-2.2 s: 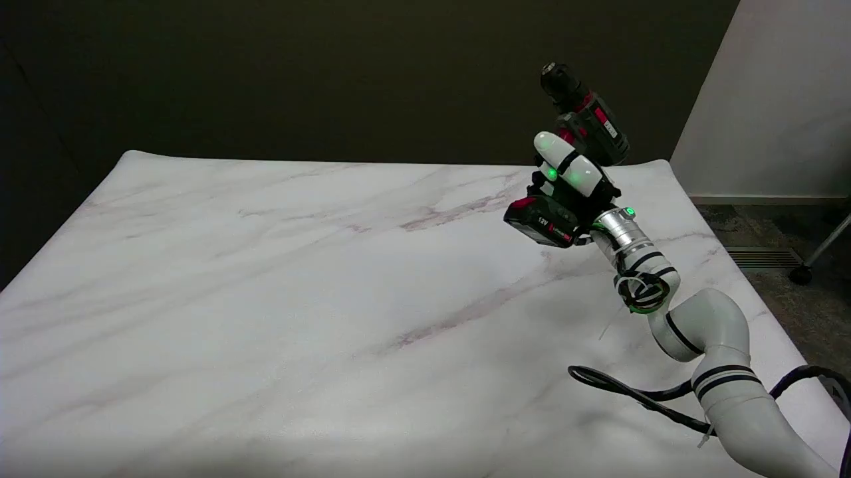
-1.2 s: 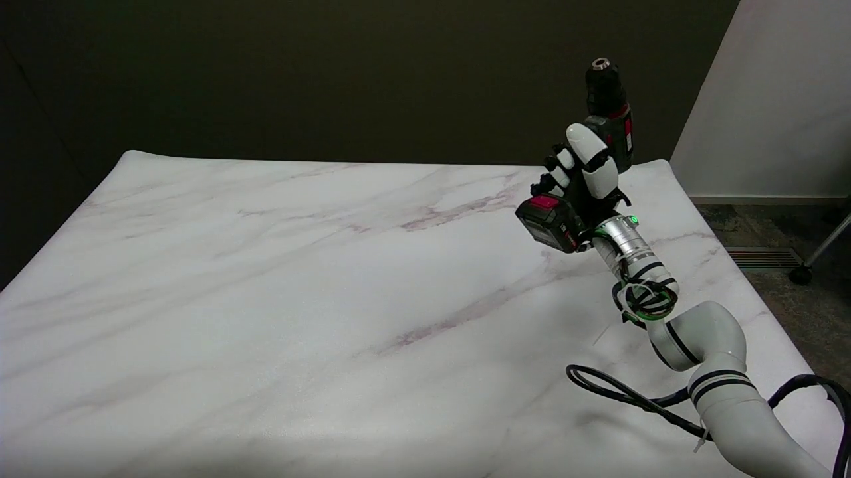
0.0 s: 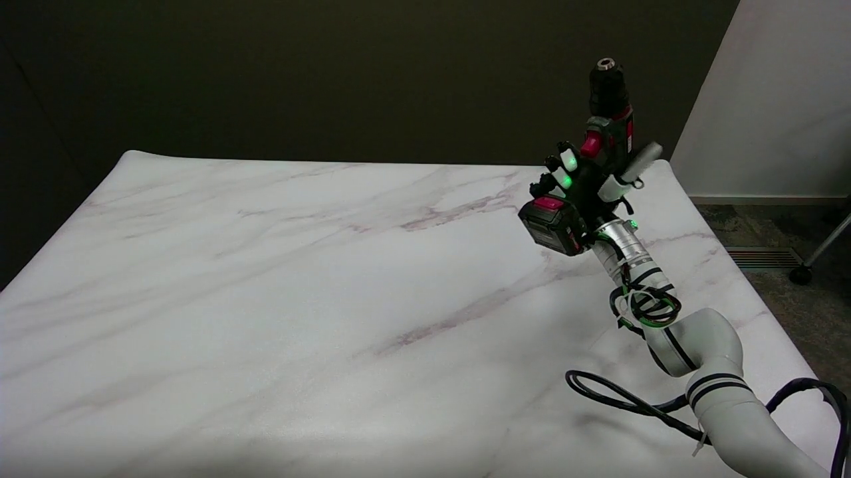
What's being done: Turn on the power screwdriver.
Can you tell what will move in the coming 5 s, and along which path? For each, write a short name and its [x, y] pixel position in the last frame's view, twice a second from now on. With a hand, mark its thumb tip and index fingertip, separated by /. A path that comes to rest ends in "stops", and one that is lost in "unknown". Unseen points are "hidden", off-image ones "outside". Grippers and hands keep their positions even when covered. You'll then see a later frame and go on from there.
black and red power screwdriver: [588, 165] [586, 167] [587, 168] [587, 168] [581, 180] [569, 198] [561, 212] [567, 211] stops
five-fingered robot hand: [657, 147]/[573, 167] [572, 135]/[572, 170] [571, 138]/[572, 171] [570, 140]/[572, 171] [570, 161]/[564, 183] [572, 196]/[551, 203] [565, 217]/[543, 221] [532, 194]/[552, 229] [550, 192]/[554, 224] [596, 196]/[551, 213] [551, 171]/[552, 209]

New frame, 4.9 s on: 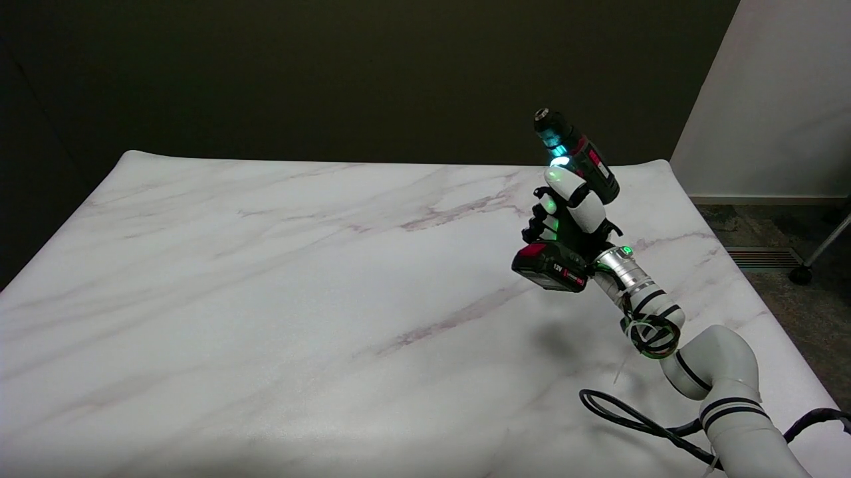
black and red power screwdriver: [569, 206] [566, 203] [565, 201] [565, 199] [566, 196] [567, 193] [563, 183] [557, 172] [548, 165] [535, 167] [521, 168]
five-fingered robot hand: [551, 173]/[553, 210] [548, 168]/[550, 207] [547, 166]/[549, 205] [547, 164]/[548, 203] [547, 161]/[549, 200] [548, 157]/[551, 197] [543, 147]/[547, 189] [537, 136]/[541, 179] [527, 130]/[532, 174] [512, 133]/[517, 177] [497, 133]/[503, 179]

